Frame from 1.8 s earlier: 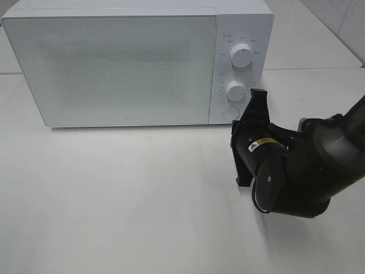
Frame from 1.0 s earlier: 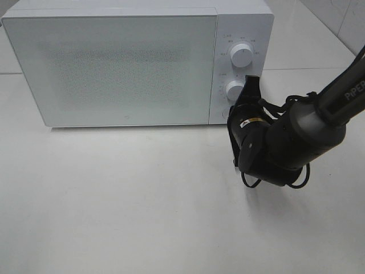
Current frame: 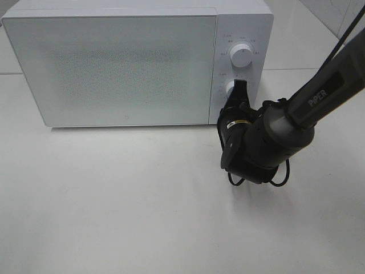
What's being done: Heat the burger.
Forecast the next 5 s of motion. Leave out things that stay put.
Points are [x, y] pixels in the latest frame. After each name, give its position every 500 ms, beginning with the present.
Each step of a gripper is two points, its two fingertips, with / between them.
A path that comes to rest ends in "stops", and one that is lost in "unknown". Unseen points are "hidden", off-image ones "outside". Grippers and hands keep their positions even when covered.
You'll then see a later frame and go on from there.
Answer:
white microwave door: [118, 71] [112, 86] [88, 107] [68, 118] [65, 120] stops
right gripper: [229, 111]/[228, 115] [229, 111]/[228, 115] [229, 111]/[228, 115] [230, 111]/[228, 115] [230, 111]/[229, 115] [231, 112]/[230, 116] [228, 127]/[229, 130] [230, 141]/[232, 146] [243, 151]/[247, 157] [257, 155]/[261, 160] [260, 135]/[276, 143]

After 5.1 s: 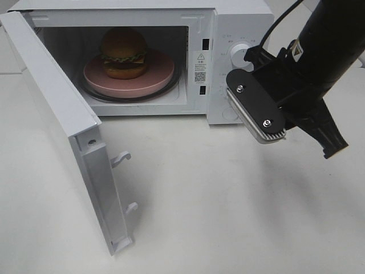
right gripper: [260, 130]/[279, 138] [217, 113]/[233, 131] [181, 98]/[193, 122] [159, 89]/[163, 119] [152, 85]/[153, 115] [147, 82]/[147, 110] [143, 87]/[143, 117] [145, 90]/[145, 98] stops

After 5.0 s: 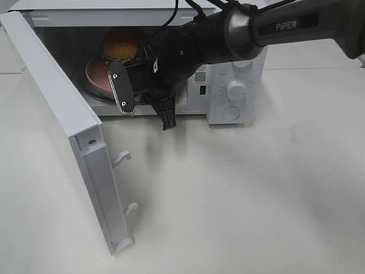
pink plate: [131, 74] [135, 77] [134, 82] [145, 92] [176, 104] [210, 119] [245, 135] [278, 150] [301, 161] [345, 151] [364, 144]
burger: [126, 53] [130, 55] [125, 61] [132, 70] [162, 79] [196, 90] [229, 101] [262, 112] [288, 122] [339, 115] hidden
right gripper: [147, 91]/[147, 98] [152, 95]/[152, 102] [155, 102]/[156, 109] [168, 113]/[170, 121] [202, 127]/[204, 136] [236, 150]/[239, 160] [269, 173]/[274, 185] [301, 195]/[307, 209] [323, 207]/[328, 222] outside outside

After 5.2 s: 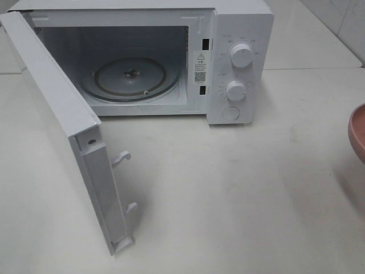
pink plate: [364, 143] hidden hidden hidden [364, 202] stops
right gripper: outside outside outside outside [362, 205]/[361, 216] [356, 209]/[347, 223] [354, 202]/[334, 223] [351, 194]/[329, 220] outside outside outside

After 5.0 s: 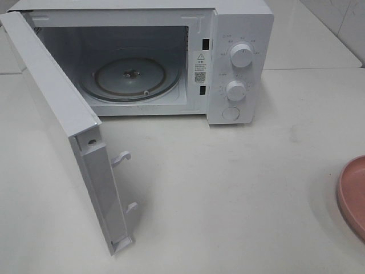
white microwave door: [65, 120] [65, 120] [65, 120] [65, 120] [65, 120] [65, 120] [65, 120] [65, 120] [65, 120] [65, 120] [82, 110]

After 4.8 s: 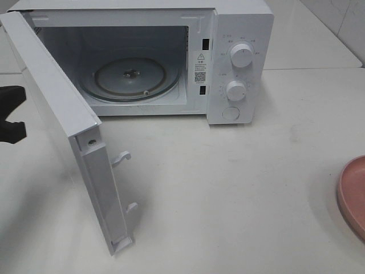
white microwave door: [65, 120] [107, 96] [118, 74] stops
left gripper: [23, 90]/[25, 95] [80, 79]/[83, 84] [129, 71]/[132, 75] [160, 61]/[164, 64] [183, 64]/[186, 68] [180, 86]/[184, 89] [177, 152]/[180, 157] [121, 172]/[124, 177] outside outside outside

